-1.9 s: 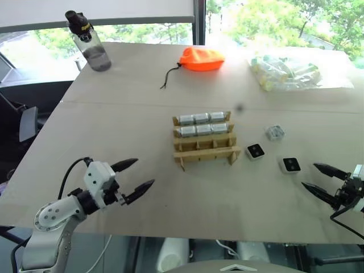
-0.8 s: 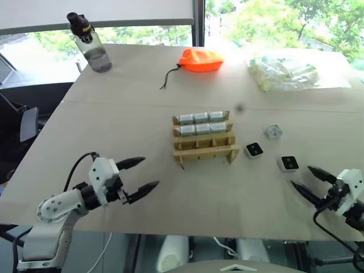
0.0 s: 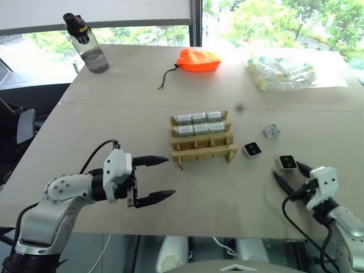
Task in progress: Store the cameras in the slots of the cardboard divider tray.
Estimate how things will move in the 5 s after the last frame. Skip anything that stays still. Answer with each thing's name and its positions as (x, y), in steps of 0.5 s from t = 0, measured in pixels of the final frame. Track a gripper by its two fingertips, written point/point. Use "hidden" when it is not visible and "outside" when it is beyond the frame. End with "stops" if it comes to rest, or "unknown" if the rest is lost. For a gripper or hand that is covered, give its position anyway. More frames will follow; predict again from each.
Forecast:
small silver cube camera: (286, 163) (287, 163) (257, 153) (224, 149) (206, 154) (189, 158) (189, 159) (191, 162) (190, 154) (187, 140) (187, 139)
left gripper: (169, 159)/(176, 191) (169, 160)/(175, 193) (174, 151)/(182, 179) (181, 143)/(190, 167) (184, 146)/(192, 169) (187, 148)/(195, 171) (188, 151)/(196, 169) (190, 154)/(197, 166) (189, 146)/(195, 157) (186, 133)/(192, 144) (186, 132)/(193, 144)
right gripper: (296, 162)/(273, 171) (294, 162)/(276, 165) (259, 147)/(253, 159) (224, 138)/(225, 156) (204, 144)/(206, 159) (184, 150)/(188, 162) (184, 149)/(192, 164) (185, 148)/(199, 166) (214, 152)/(218, 176) (250, 166)/(241, 191) (258, 165)/(245, 191)

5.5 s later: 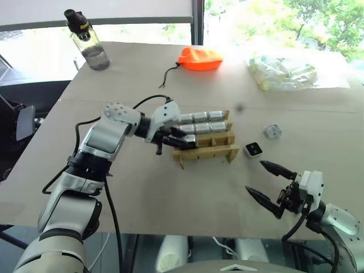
small silver cube camera: (254, 151) (254, 151) (254, 151) (254, 151) (254, 150) (250, 147) (216, 148) (209, 151) (202, 153) (206, 140) (200, 135)
left gripper: (188, 134)/(196, 147) (193, 137)/(196, 154) (195, 129)/(196, 154) (183, 141)/(187, 167) (184, 140)/(189, 171) (196, 125)/(204, 153) (205, 134)/(207, 162) (204, 140)/(204, 158) (202, 146)/(201, 155) (203, 131)/(207, 144) (200, 128)/(204, 139)
right gripper: (259, 162)/(245, 186) (261, 160)/(246, 186) (265, 151)/(247, 172) (263, 147)/(242, 159) (261, 146)/(246, 151) (253, 139)/(245, 154) (212, 142)/(217, 156) (204, 144)/(210, 157) (197, 145)/(204, 158) (241, 138)/(233, 169) (264, 174)/(250, 200)

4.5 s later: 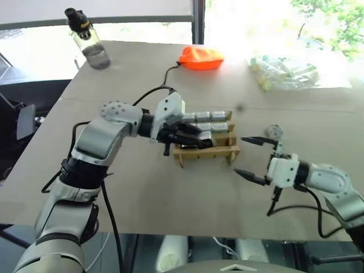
small silver cube camera: (206, 140) (200, 135) (205, 136) (205, 139) stops
small silver cube camera: (274, 132) (274, 132) (274, 132) (274, 132) (274, 132) (274, 132) (272, 132) (259, 115) (233, 127) (225, 135) (221, 136)
left gripper: (203, 131)/(207, 144) (200, 128)/(204, 139) (204, 128)/(208, 139) (208, 126)/(211, 145) (217, 124)/(217, 150) (199, 119)/(207, 145) (191, 120)/(202, 145) (207, 111)/(217, 135) (221, 111)/(226, 135) (225, 117)/(227, 142) (223, 126)/(226, 136)
right gripper: (241, 138)/(233, 169) (264, 174)/(250, 200) (268, 175)/(255, 205) (269, 170)/(254, 199) (276, 159)/(257, 183) (280, 133)/(259, 141) (279, 128)/(263, 134) (264, 108)/(255, 123) (232, 118)/(238, 133) (222, 126)/(229, 138) (220, 127)/(225, 139)

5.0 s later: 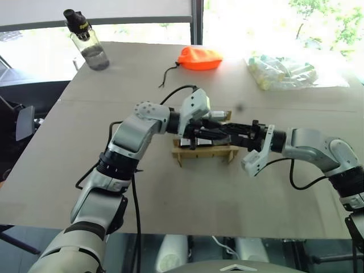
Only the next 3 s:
left gripper: (223, 126)/(226, 136) (224, 123)/(227, 133) (227, 123)/(230, 134) (226, 128)/(229, 139) (225, 130)/(227, 142) (231, 126)/(232, 146) (190, 123)/(200, 144)
right gripper: (220, 127)/(225, 139) (249, 131)/(240, 152) (262, 153)/(249, 176) (264, 161)/(249, 183) (265, 165)/(249, 187) (265, 164)/(249, 185) (275, 165)/(260, 187)

